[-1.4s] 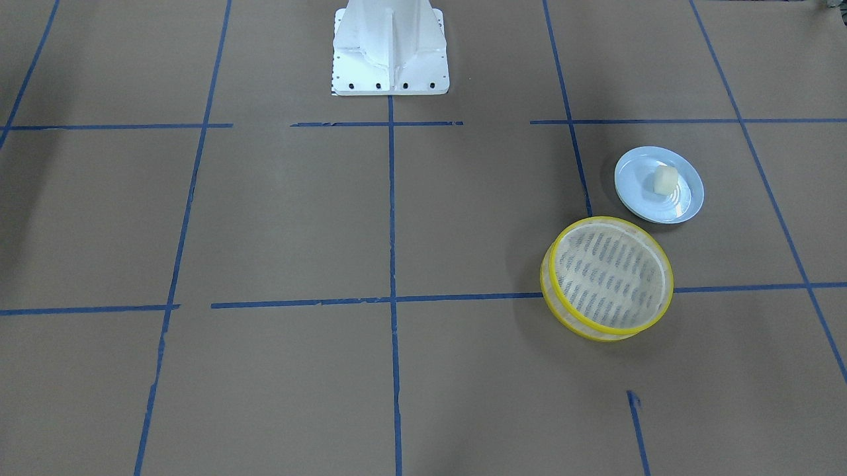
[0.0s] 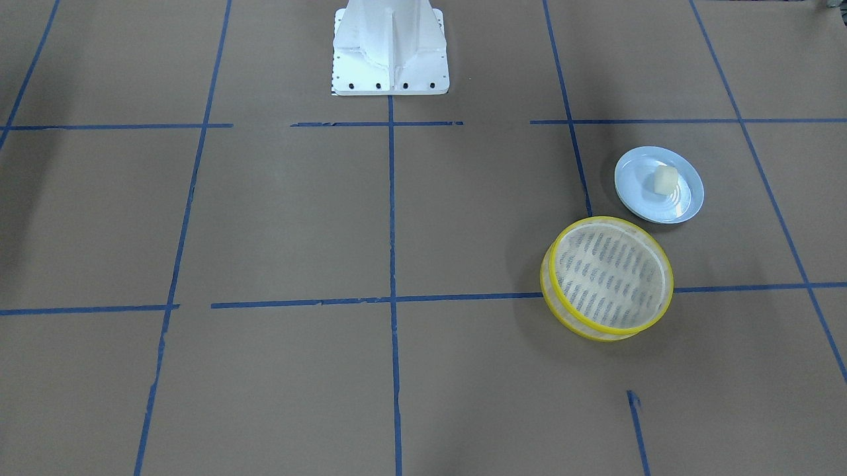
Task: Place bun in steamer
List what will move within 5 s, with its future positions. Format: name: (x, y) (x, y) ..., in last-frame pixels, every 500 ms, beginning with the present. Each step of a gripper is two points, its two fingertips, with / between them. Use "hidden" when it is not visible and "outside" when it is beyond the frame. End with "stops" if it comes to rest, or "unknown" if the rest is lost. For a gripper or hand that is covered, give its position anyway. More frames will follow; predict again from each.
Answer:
white bun: (666, 178) (666, 178) (666, 178) (666, 178) (666, 178) (666, 178) (666, 186) (665, 211) (651, 237) (621, 265) (609, 270)
robot's left gripper: outside (824, 168)/(780, 167) (743, 171)/(701, 172) (693, 168)/(652, 171) (682, 176)/(643, 177) (681, 186)/(646, 186) (673, 189)/(655, 189) (679, 207)/(662, 207) (652, 254)/(634, 256) (628, 278)/(610, 280) (617, 276)/(598, 279)

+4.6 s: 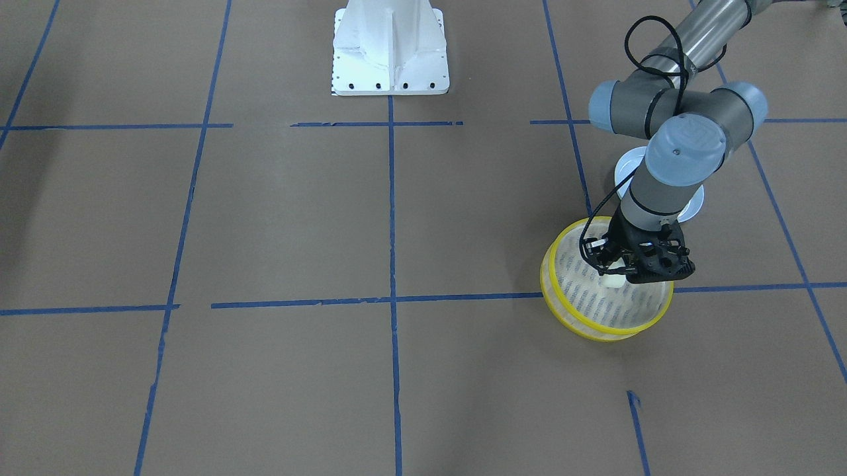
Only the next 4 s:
robot's left gripper: (624, 279)/(606, 281) (616, 275)/(598, 278) (616, 275)/(595, 278) (621, 273)/(589, 277) (682, 277)/(631, 283) outside/(796, 226) outside outside outside

